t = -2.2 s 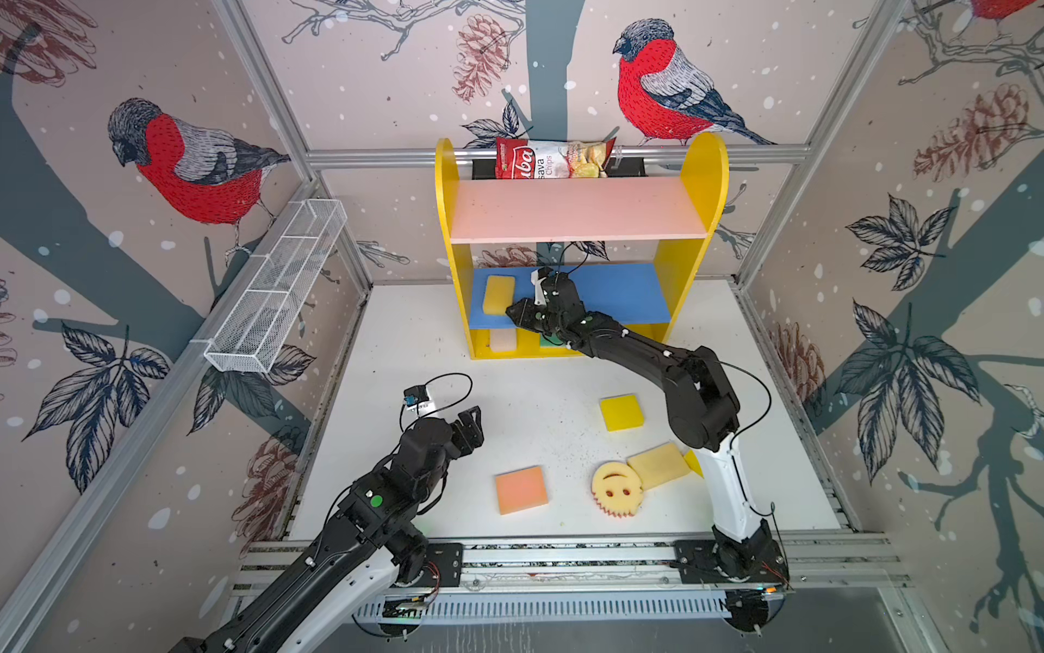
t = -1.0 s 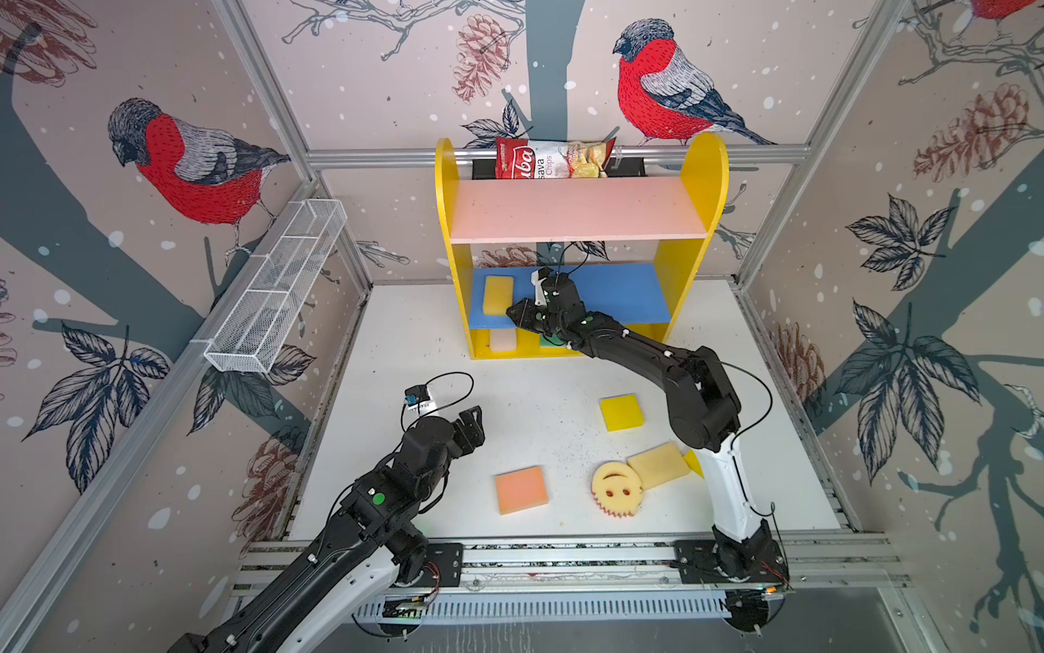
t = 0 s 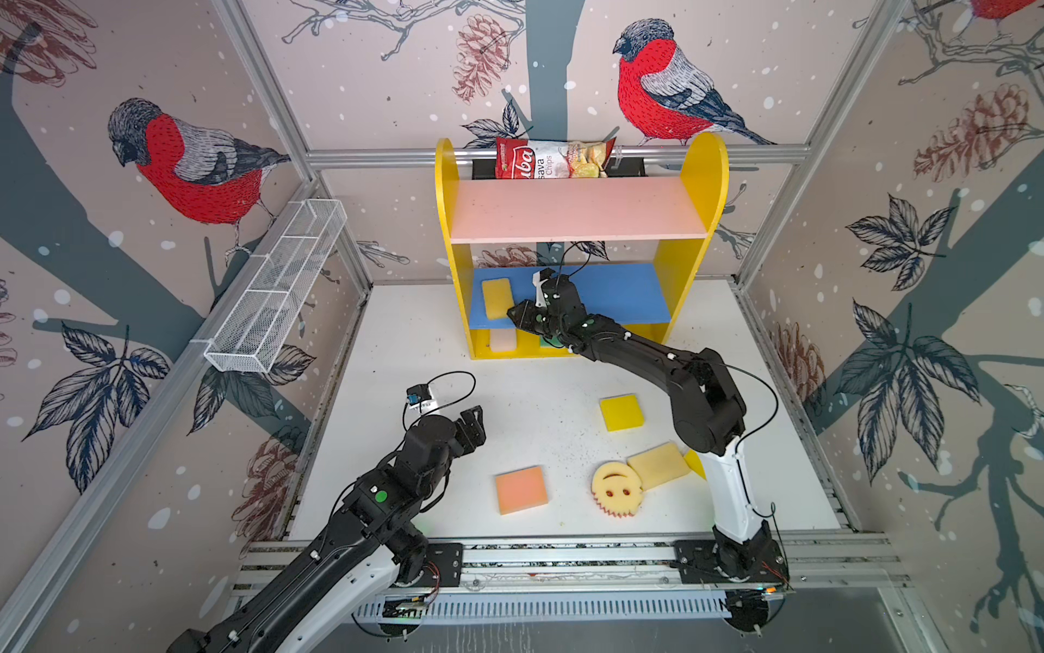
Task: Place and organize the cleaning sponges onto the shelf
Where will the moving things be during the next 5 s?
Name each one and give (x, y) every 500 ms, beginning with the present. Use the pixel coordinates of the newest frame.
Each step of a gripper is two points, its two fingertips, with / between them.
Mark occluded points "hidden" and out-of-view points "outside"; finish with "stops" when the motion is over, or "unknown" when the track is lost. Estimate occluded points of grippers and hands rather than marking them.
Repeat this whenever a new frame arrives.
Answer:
salmon orange sponge: (520, 490) (520, 490) (520, 490) (520, 490) (520, 490) (520, 490) (522, 478) (516, 444) (503, 412) (503, 397) (516, 386)
robot's left gripper: (448, 421)/(480, 409) (448, 421)/(480, 409) (448, 420)/(480, 409) (451, 422)/(484, 412) (482, 421)/(513, 417) (494, 472)/(524, 469) (502, 478)/(511, 476) (500, 437)/(501, 436) (485, 406)/(486, 406) (485, 400)/(486, 400) (475, 400)/(500, 386)
robot's right gripper: (507, 311)/(513, 314) (501, 312)/(508, 314) (505, 316)/(512, 318) (547, 346)/(565, 350) (617, 388)/(639, 396) (619, 391)/(641, 397) (601, 391)/(622, 395) (586, 389)/(605, 391) (534, 404)/(557, 403) (499, 399)/(515, 397) (523, 374)/(524, 374)

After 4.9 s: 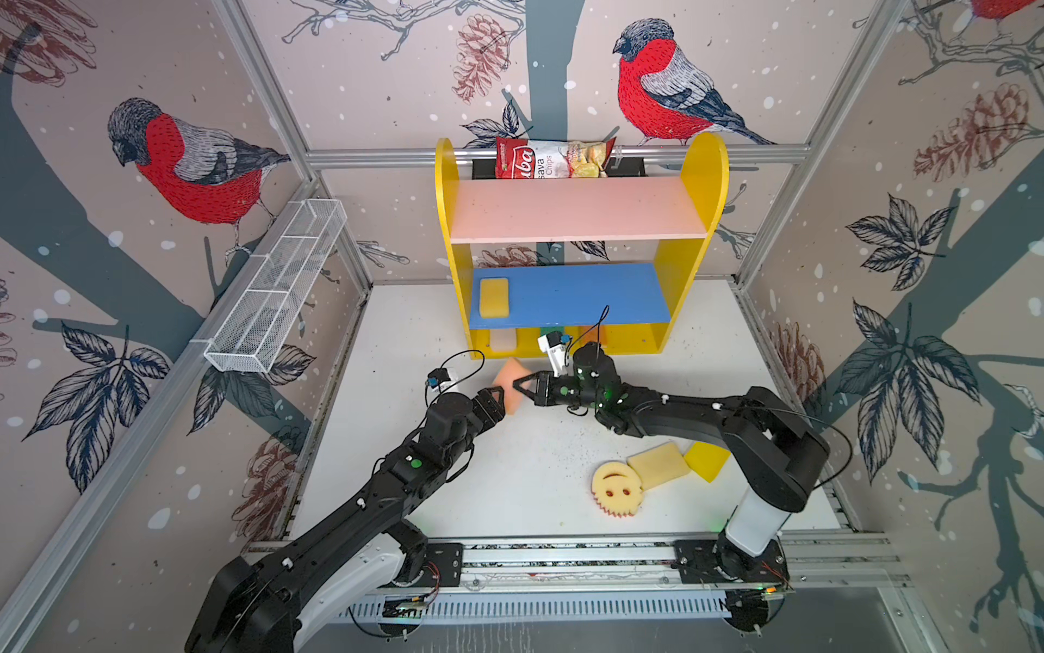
salmon orange sponge: (511, 387) (537, 384) (533, 392) (530, 396) (521, 385) (507, 375) (548, 311) (545, 301) stops
robot's left gripper: (478, 403)/(501, 389) (468, 391)/(497, 380) (503, 390)/(528, 387) (527, 386)/(527, 386) (511, 373)/(512, 373) (500, 371)/(501, 370) (462, 383)/(485, 374) (450, 394)/(476, 382) stops
robot's right gripper: (514, 384)/(515, 384) (541, 381)/(541, 381) (537, 389)/(537, 388) (535, 393)/(536, 390) (533, 404)/(543, 396) (522, 389)/(526, 387) (558, 325)/(558, 325) (550, 310)/(551, 310) (553, 316)/(557, 318) (554, 311)/(562, 315) (553, 306)/(564, 312)

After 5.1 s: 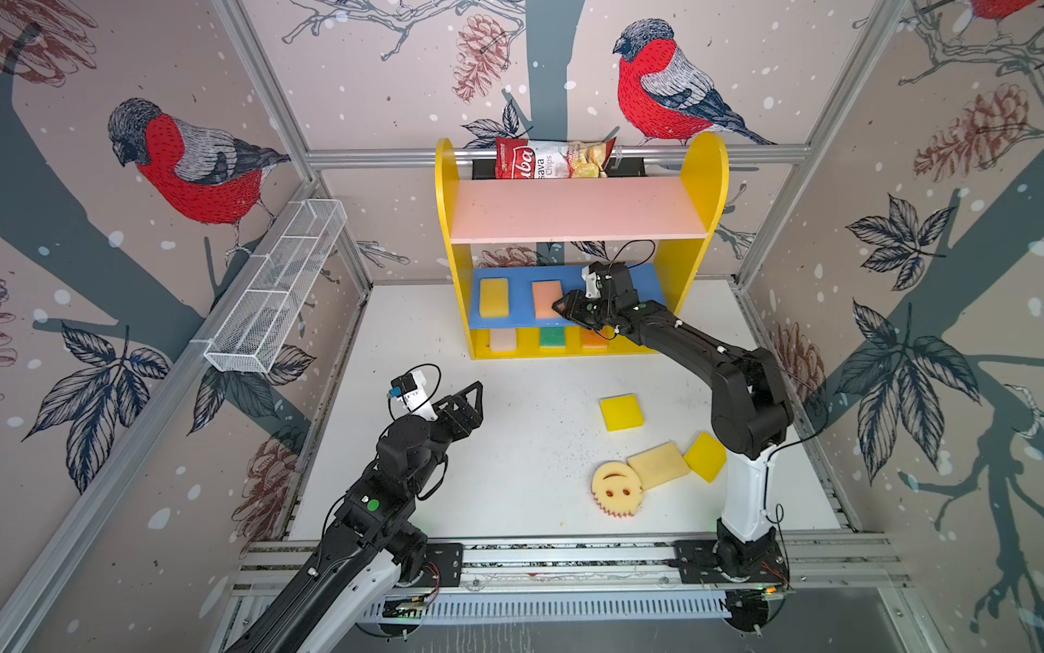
bright yellow square sponge: (621, 411) (621, 411) (621, 411) (621, 411) (621, 411) (621, 411) (622, 411) (615, 411) (598, 407) (576, 408) (533, 418)
robot's left gripper: (453, 397)/(480, 384) (454, 397)/(480, 385) (452, 399)/(479, 387) (508, 424)/(535, 423) (556, 441)/(584, 445) (593, 436)/(621, 442) (602, 427)/(626, 429) (607, 423)/(629, 424) (585, 421)/(610, 421) (539, 401)/(570, 398) (488, 422)/(523, 416)
robot's right gripper: (553, 305)/(564, 311) (553, 305)/(567, 312) (568, 313)/(586, 322) (630, 374)/(656, 385) (651, 402)/(678, 416) (644, 415)/(668, 426) (643, 417)/(664, 429) (625, 408)/(631, 411) (612, 408)/(612, 408) (583, 398)/(584, 398) (538, 403)/(538, 403)

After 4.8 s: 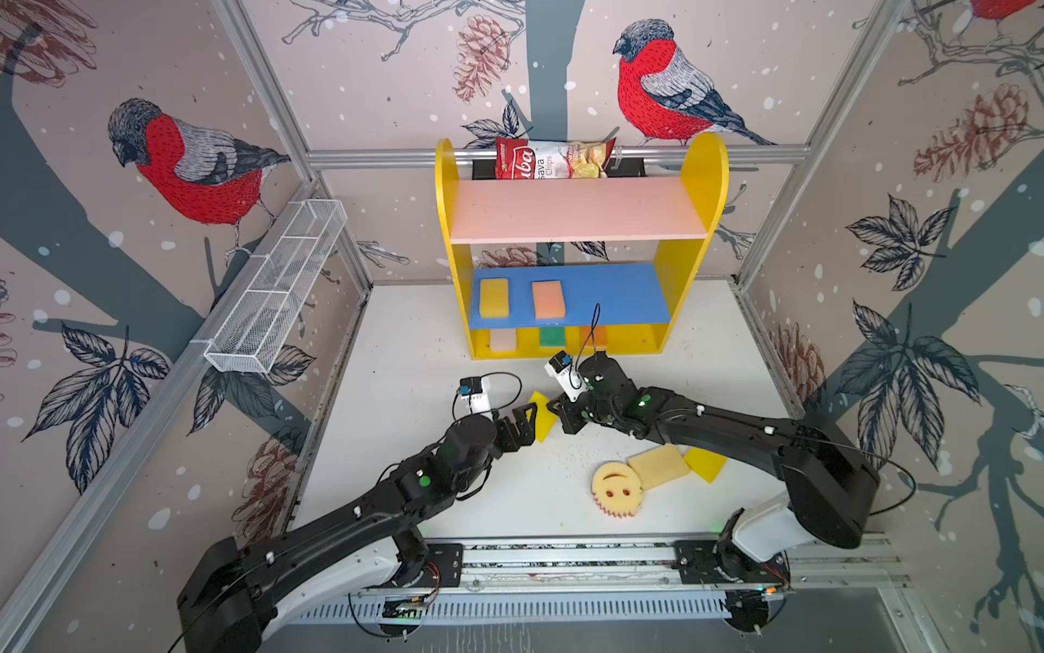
bright yellow square sponge: (543, 416) (518, 425) (515, 431) (518, 417) (522, 399) (524, 388) (535, 383) (559, 356) (584, 329) (596, 310) (598, 300)
robot's left gripper: (499, 410)/(535, 405) (478, 434)/(508, 425) (504, 430)/(505, 429) (505, 418)/(506, 418) (514, 402)/(515, 402) (515, 389)/(516, 389) (525, 387)/(526, 387) (519, 392)/(534, 387) (493, 398)/(518, 389) (477, 396)/(505, 384) (482, 388)/(509, 378)
robot's right gripper: (549, 405)/(549, 405) (525, 413)/(525, 413) (518, 420)/(518, 420) (527, 416)/(546, 391) (562, 387)/(575, 382) (551, 395)/(562, 388) (542, 402)/(553, 393) (554, 378)/(555, 378) (593, 332)/(594, 332) (603, 312)/(604, 312) (603, 306)/(603, 306)

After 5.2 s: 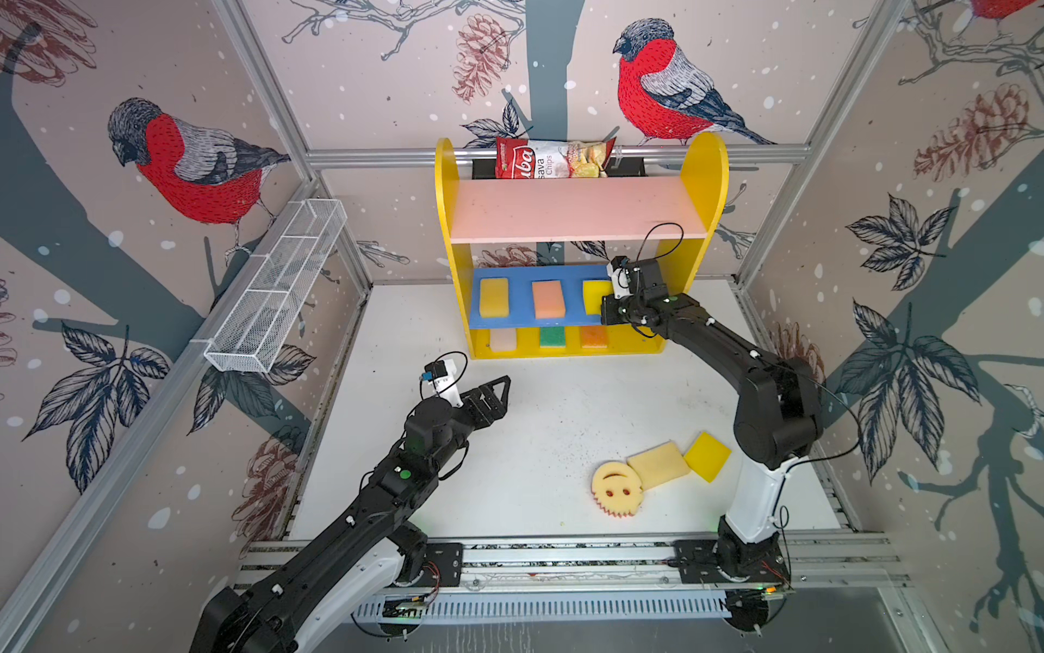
robot's right gripper: (601, 308)/(602, 308) (598, 309)/(599, 309) (600, 308)/(601, 308) (590, 307)/(602, 307) (597, 303)/(615, 304) (594, 296)/(616, 297) (587, 308)/(610, 306) (599, 310)/(609, 307) (591, 316)/(614, 308) (592, 307)/(626, 300) (580, 296)/(605, 294)

